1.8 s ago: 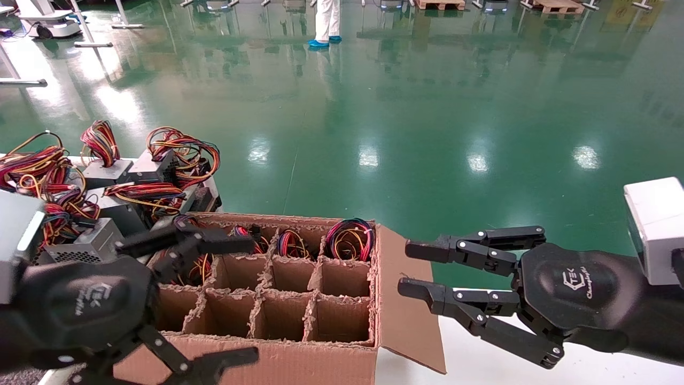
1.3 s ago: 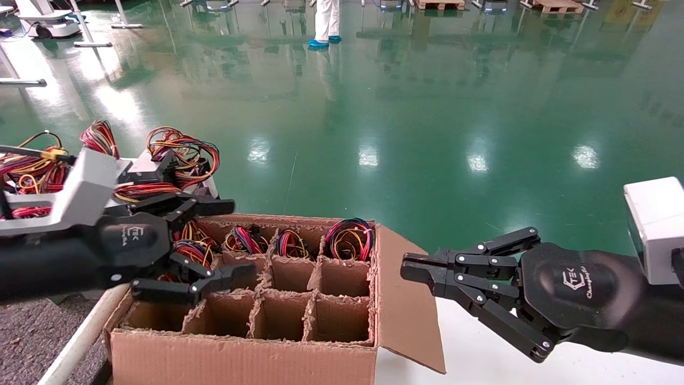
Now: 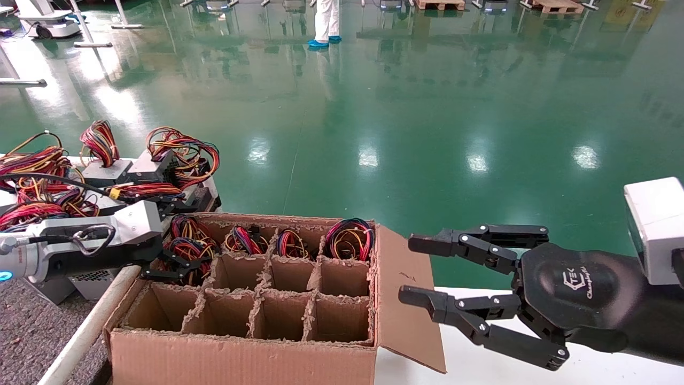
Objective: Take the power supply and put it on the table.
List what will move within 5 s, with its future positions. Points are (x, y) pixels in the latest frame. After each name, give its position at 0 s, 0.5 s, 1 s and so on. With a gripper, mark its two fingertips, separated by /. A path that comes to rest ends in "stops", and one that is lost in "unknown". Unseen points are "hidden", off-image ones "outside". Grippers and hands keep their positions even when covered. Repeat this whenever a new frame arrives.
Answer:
grey power supply with coloured cables: (192, 280) (192, 280) (193, 279) (192, 272) (181, 243) (168, 209) (155, 175) hidden hidden hidden hidden
left gripper: (195, 210)/(203, 263) (192, 220)/(196, 264) (200, 238)/(196, 256) (196, 233)/(193, 244) (178, 181)/(177, 191) (157, 119)/(158, 128) (136, 57)/(139, 65) outside outside outside outside
right gripper: (409, 243)/(400, 294) (421, 229)/(407, 315) (427, 226)/(412, 323) stops

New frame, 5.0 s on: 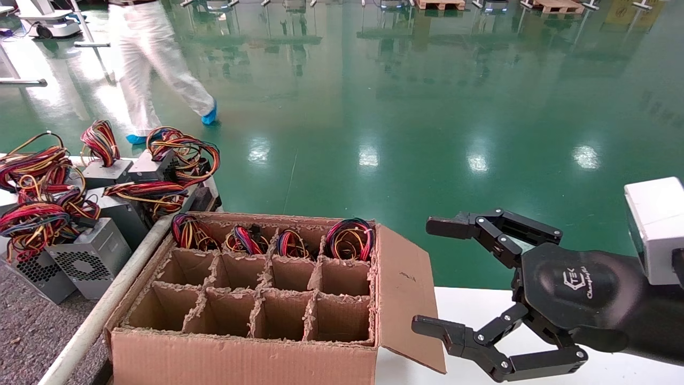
grey power supply with coloured cables: hidden (1, 268) (2, 267) (7, 263) (14, 258) stops

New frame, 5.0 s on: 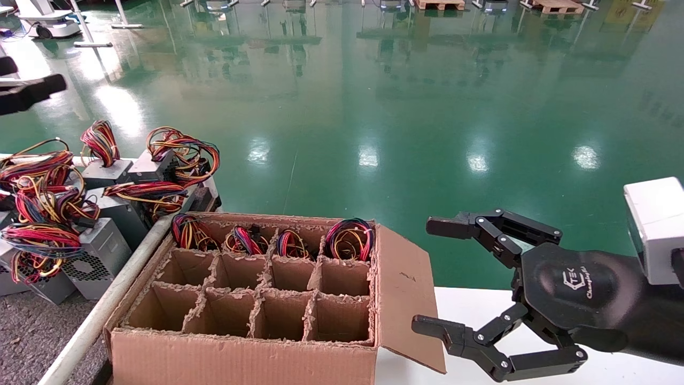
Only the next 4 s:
left gripper: (15, 64)/(64, 81) (99, 128)/(132, 178) (184, 191)/(201, 275) (251, 242)/(256, 354) (253, 245)/(257, 359) (253, 245)/(257, 358) (251, 243)/(256, 353) stops

